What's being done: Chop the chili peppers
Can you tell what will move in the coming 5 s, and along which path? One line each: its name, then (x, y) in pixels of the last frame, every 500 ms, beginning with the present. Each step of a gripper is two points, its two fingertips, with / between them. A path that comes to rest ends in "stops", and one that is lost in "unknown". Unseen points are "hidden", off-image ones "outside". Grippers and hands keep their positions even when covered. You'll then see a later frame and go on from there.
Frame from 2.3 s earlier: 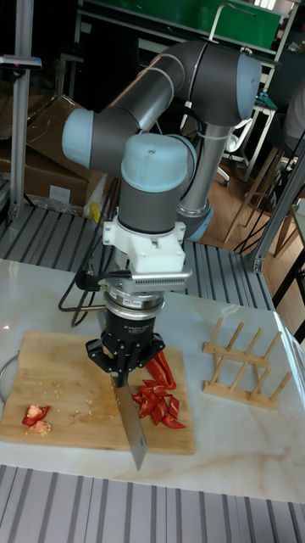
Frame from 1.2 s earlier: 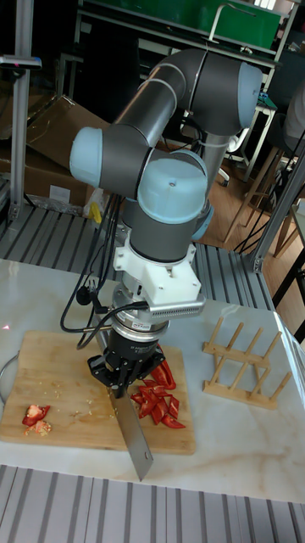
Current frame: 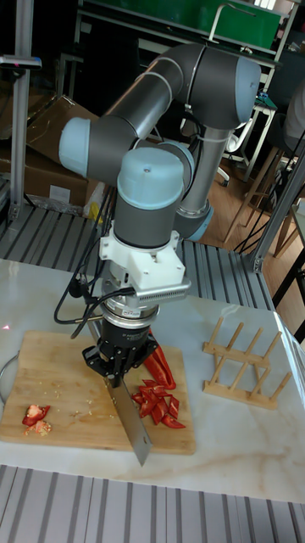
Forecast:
steel cleaver: (123, 401) (120, 400) (118, 399) (118, 397) stops
black two-finger gripper: (114, 387)/(120, 384) (112, 385)/(117, 383) (111, 384)/(116, 382) (110, 382)/(116, 380) stops

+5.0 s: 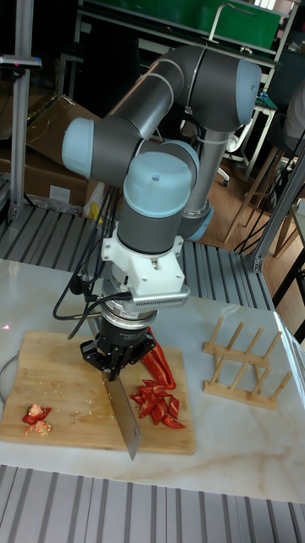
steel cleaver: (117, 396) (117, 396) (117, 396) (117, 396) (126, 397) (125, 399) (123, 402) (121, 402) (120, 403) (118, 402) (116, 401)
black two-finger gripper: (111, 380)/(116, 378) (111, 380)/(116, 379) (111, 381)/(116, 379) (111, 381)/(116, 379) (119, 381)/(125, 379) (118, 384)/(124, 382) (116, 386)/(122, 384) (115, 386)/(120, 385) (113, 387)/(118, 385) (110, 387)/(116, 385) (108, 386)/(114, 384)

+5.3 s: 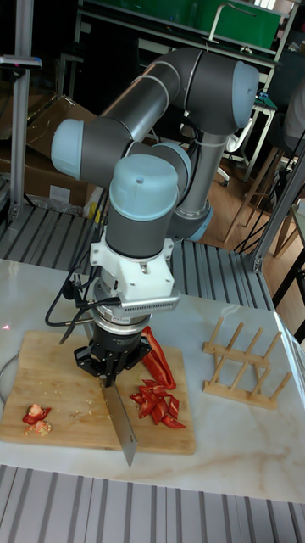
steel cleaver: (114, 401) (113, 401) (112, 401) (110, 401) (109, 401) (109, 401) (107, 401) (105, 401) (103, 401) (102, 400) (99, 400)
black two-finger gripper: (107, 386)/(113, 384) (106, 386)/(112, 384) (104, 386)/(110, 384) (103, 386)/(108, 385) (102, 387)/(108, 385) (101, 386)/(107, 385) (99, 386)/(105, 384) (97, 386)/(103, 384) (96, 385)/(101, 383) (94, 385)/(100, 383) (91, 385)/(97, 383)

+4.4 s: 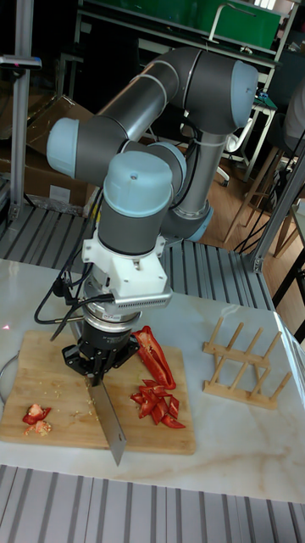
steel cleaver: (102, 400) (100, 400) (98, 399) (97, 400) (94, 400) (91, 400) (88, 400) (85, 400) (83, 401) (80, 401) (77, 402)
black two-finger gripper: (94, 385)/(100, 383) (92, 385)/(98, 383) (91, 385)/(96, 383) (89, 385)/(95, 383) (86, 385)/(92, 383) (83, 385)/(89, 383) (80, 385)/(86, 383) (77, 385)/(83, 383) (75, 385)/(80, 384) (72, 386)/(78, 384) (69, 386)/(75, 385)

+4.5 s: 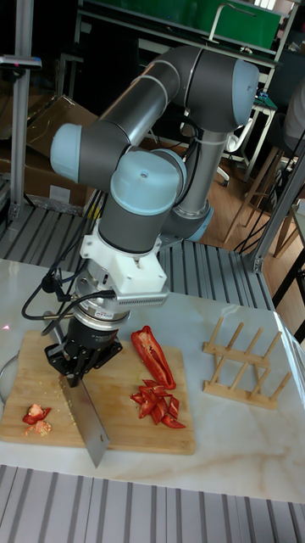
steel cleaver: (80, 401) (77, 402) (74, 402) (71, 403) (67, 403) (67, 400) (67, 397) (71, 397) (75, 396) (76, 391) (79, 387)
black two-finger gripper: (72, 386)/(78, 384) (69, 386)/(75, 385) (66, 387)/(72, 385) (63, 387)/(69, 385) (59, 387)/(65, 385) (60, 384)/(66, 382) (61, 381)/(66, 379) (65, 382)/(70, 380) (68, 381)/(74, 379) (68, 376)/(74, 374) (71, 371)/(77, 370)

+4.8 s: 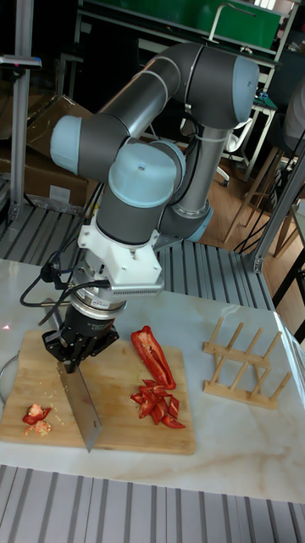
steel cleaver: (76, 387) (82, 386) (88, 384) (95, 381) (110, 375) (125, 368) (141, 359) (157, 348) (169, 340) (171, 341) (159, 345)
red chili pepper half: (153, 357) (153, 357) (153, 357) (153, 357) (153, 357) (153, 357) (153, 357) (153, 357) (153, 357) (153, 357) (145, 363)
black two-finger gripper: (69, 372)/(74, 370) (74, 370)/(80, 369) (80, 369)/(86, 367) (88, 366)/(94, 364) (103, 360)/(109, 358) (118, 353)/(124, 351) (134, 344)/(139, 342) (149, 334)/(154, 332) (160, 327)/(166, 324) (159, 329)/(164, 326) (144, 331)/(149, 328)

